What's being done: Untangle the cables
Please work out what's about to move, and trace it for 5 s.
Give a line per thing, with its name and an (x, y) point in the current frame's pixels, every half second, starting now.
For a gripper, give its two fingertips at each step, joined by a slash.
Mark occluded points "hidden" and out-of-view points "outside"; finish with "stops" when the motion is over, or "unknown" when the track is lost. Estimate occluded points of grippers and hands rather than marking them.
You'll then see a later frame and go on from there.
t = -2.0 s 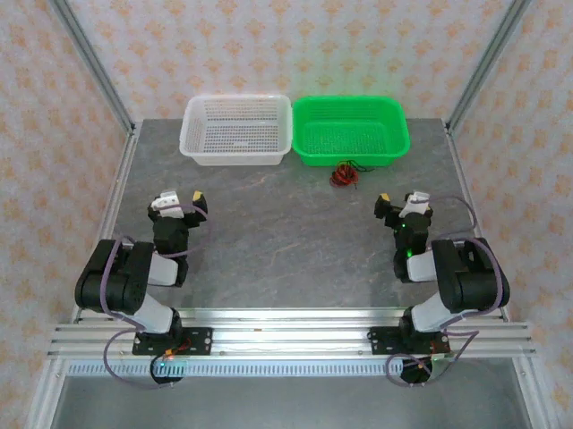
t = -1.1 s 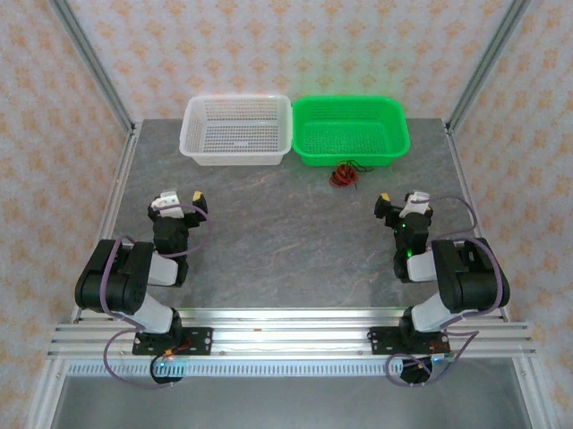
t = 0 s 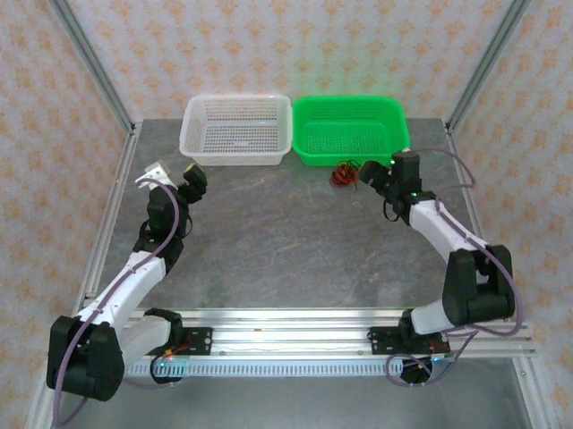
red cable: (344, 175) (343, 176) (343, 176) (336, 184) (311, 210) (293, 228) (296, 225) (295, 229) (294, 233) stops
red cable: (344, 175) (343, 176) (343, 176) (336, 184) (311, 210) (293, 228) (296, 225) (295, 229) (294, 233) stops
black cable: (350, 171) (349, 171) (349, 172) (340, 180) (315, 208) (296, 226) (303, 221) (301, 223) (300, 227) stops
robot's left gripper: (168, 179)/(191, 166) (189, 188)/(213, 176) (187, 190)/(211, 179) (186, 188)/(210, 176) (195, 194)/(219, 184) (234, 219)/(256, 214) (266, 235)/(283, 232) (281, 213)/(297, 211) (280, 217)/(294, 216) (273, 211)/(289, 210) (276, 227)/(292, 228)
robot's right gripper: (367, 170)/(388, 184) (341, 170)/(360, 181) (342, 166)/(357, 172) (347, 177)/(348, 178) (314, 208)/(315, 208) (299, 205)/(315, 210) (327, 203)/(344, 210) (326, 213)/(343, 219) (329, 215)/(345, 221) stops

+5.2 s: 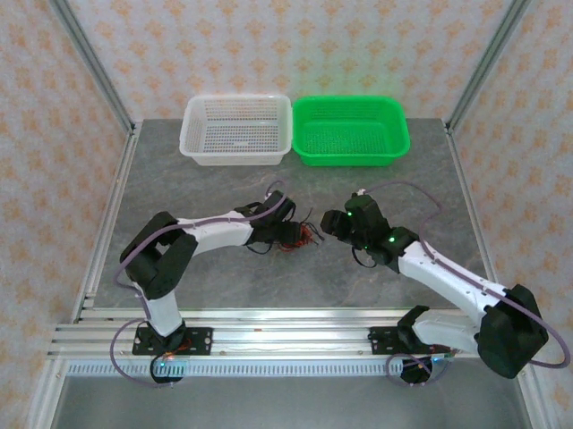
red cable: (295, 236) (295, 235) (290, 231) (292, 235) (291, 233) (294, 224) (300, 216) (301, 219) (303, 230) stops
red cable: (295, 236) (295, 235) (290, 231) (292, 235) (291, 233) (294, 224) (300, 216) (301, 219) (303, 230) stops
black cable: (302, 231) (301, 229) (295, 223) (296, 225) (294, 224) (298, 217) (304, 210) (303, 213) (302, 224) stops
robot's left gripper: (279, 233)/(294, 234) (286, 230)/(287, 230) (286, 224)/(286, 224) (289, 226)/(289, 226) (287, 229)/(287, 229) (288, 217)/(288, 217) (296, 211)/(296, 211) (280, 204)/(293, 209) (281, 204)/(295, 214) (288, 212)/(296, 224) (295, 215)/(299, 226)
robot's right gripper: (327, 220)/(343, 226) (319, 220)/(335, 226) (300, 229)/(315, 235) (295, 220)/(309, 225) (294, 223)/(307, 228) (302, 224)/(313, 226) (298, 223)/(304, 222) (303, 219)/(304, 219) (306, 236)/(307, 234) (307, 234)/(307, 231) (306, 230)/(306, 227)

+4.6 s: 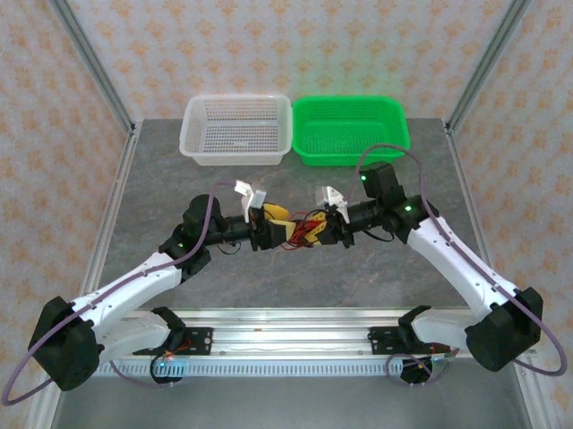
red cable: (303, 231) (303, 227) (302, 224) (301, 220) (300, 210) (299, 201) (295, 192) (290, 189) (287, 191) (287, 190) (288, 195)
red cable: (303, 231) (303, 227) (302, 224) (301, 220) (300, 210) (299, 201) (295, 192) (290, 189) (287, 191) (287, 190) (288, 195)
black cable: (302, 227) (302, 225) (301, 223) (301, 220) (302, 211) (304, 201) (301, 193) (294, 188) (292, 189) (295, 186) (292, 196)
robot's left gripper: (289, 214)/(296, 226) (295, 215)/(300, 226) (295, 215)/(299, 226) (284, 208)/(292, 222) (294, 209)/(300, 224) (301, 213)/(301, 213) (282, 190)/(282, 190) (279, 190)/(279, 190) (279, 193)/(280, 193) (279, 191)/(279, 192) (265, 191)/(277, 196)
robot's right gripper: (307, 234)/(307, 231) (306, 230)/(306, 227) (305, 229)/(305, 226) (307, 222)/(306, 218) (310, 224)/(309, 221) (308, 220)/(308, 213) (312, 190)/(327, 185) (299, 179)/(318, 185) (287, 180)/(304, 186) (297, 181)/(297, 181) (304, 185)/(305, 185)

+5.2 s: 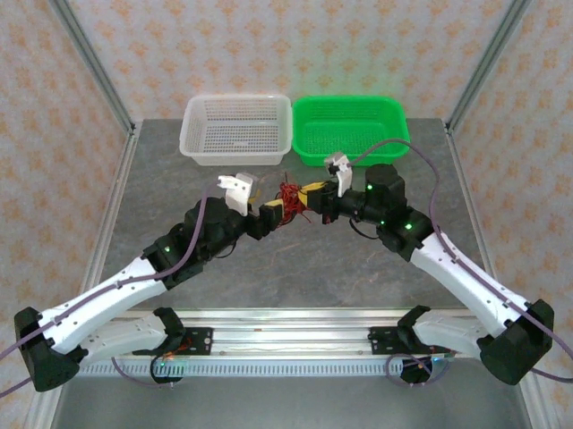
red cable: (289, 199) (288, 201) (282, 201) (280, 205) (273, 205) (269, 198) (271, 194) (270, 189) (271, 183) (276, 188) (280, 192)
red cable: (289, 199) (288, 201) (282, 201) (280, 205) (273, 205) (269, 198) (271, 194) (270, 189) (271, 183) (276, 188) (280, 192)
black cable: (289, 205) (284, 210) (278, 211) (276, 209) (273, 208) (274, 202) (273, 198) (273, 194) (274, 193) (278, 197) (280, 200)
robot's left gripper: (259, 191)/(280, 200) (276, 201)/(294, 211) (266, 198)/(266, 198) (265, 199)/(265, 199) (263, 199)/(263, 199) (259, 192)/(259, 192) (260, 187)/(260, 187) (261, 185)/(261, 185) (234, 179)/(254, 179) (247, 187)/(275, 191) (264, 191)/(275, 193)
robot's right gripper: (302, 192)/(302, 191) (299, 198)/(300, 198) (305, 193)/(305, 193) (310, 197)/(318, 200) (286, 197)/(305, 205) (274, 214)/(293, 221) (265, 212)/(285, 212) (271, 202)/(276, 200) (283, 190)/(285, 190) (290, 204)/(291, 203) (287, 202)/(288, 201)

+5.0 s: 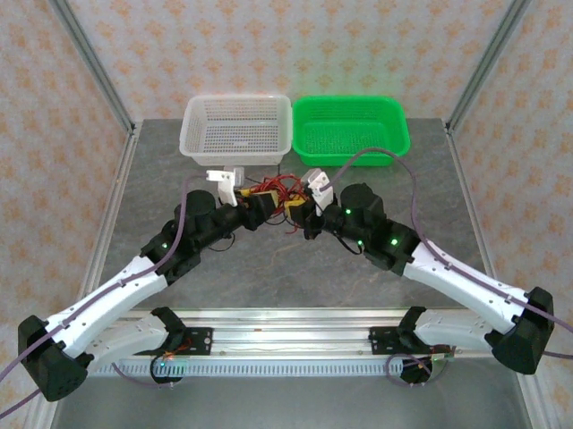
red cable: (280, 192) (281, 192) (270, 194) (269, 193) (270, 195) (273, 198) (272, 193) (272, 191) (271, 196) (268, 196) (266, 189)
red cable: (280, 192) (281, 192) (270, 194) (269, 193) (271, 196) (275, 201) (275, 197) (274, 194) (273, 200) (270, 201) (268, 192)
black cable: (280, 200) (281, 200) (286, 195) (279, 199) (277, 202) (278, 205) (275, 203) (273, 205) (275, 214) stops
robot's left gripper: (264, 191)/(275, 193) (267, 192)/(269, 192) (256, 189)/(258, 190) (262, 190)/(264, 190) (264, 188)/(266, 188) (266, 192)/(268, 193) (262, 188)/(263, 189) (250, 186)/(252, 186) (252, 184)/(253, 185) (256, 179)/(258, 179) (258, 179)/(259, 179)
robot's right gripper: (287, 202)/(288, 201) (293, 204)/(298, 201) (319, 197)/(329, 196) (278, 195)/(292, 188) (270, 189)/(283, 185) (267, 192)/(273, 189) (277, 187)/(278, 187) (319, 186)/(319, 186) (315, 190)/(328, 191) (302, 190)/(316, 200) (286, 185)/(296, 201)

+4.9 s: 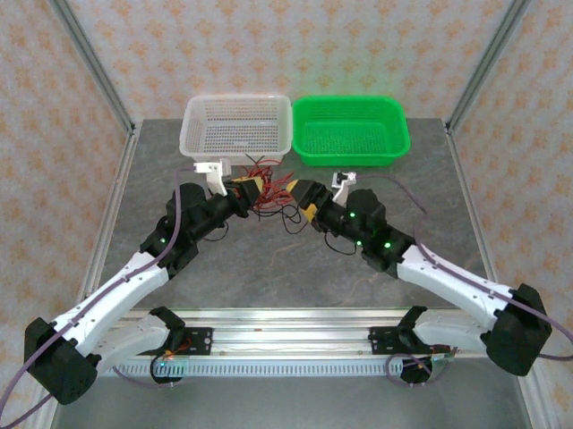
red cable: (267, 189) (264, 192) (266, 210) (275, 225) (291, 233) (296, 234) (297, 233) (297, 231) (293, 223) (290, 217) (284, 212)
red cable: (269, 191) (266, 195) (268, 213) (280, 231) (298, 241) (303, 240) (303, 240) (302, 240) (300, 240) (298, 241) (293, 243)
black cable: (277, 209) (275, 214) (276, 227) (283, 235) (295, 236) (299, 236) (299, 236) (299, 235) (298, 233) (297, 231) (290, 231)
robot's left gripper: (257, 178)/(259, 178) (255, 185)/(256, 185) (232, 209)/(243, 207) (217, 215)/(235, 209) (220, 218)/(238, 211) (226, 213)/(240, 208) (230, 210)/(239, 207) (233, 209)/(242, 207) (240, 199)/(240, 199) (252, 147)/(252, 147) (252, 135)/(252, 135)
robot's right gripper: (289, 187)/(299, 202) (276, 187)/(280, 193) (278, 187)/(280, 187) (297, 200)/(299, 200) (329, 222)/(334, 223) (348, 212)/(367, 217) (359, 202)/(383, 208) (355, 207)/(377, 213) (347, 211)/(367, 216) (317, 215)/(331, 222) (283, 207)/(292, 214)

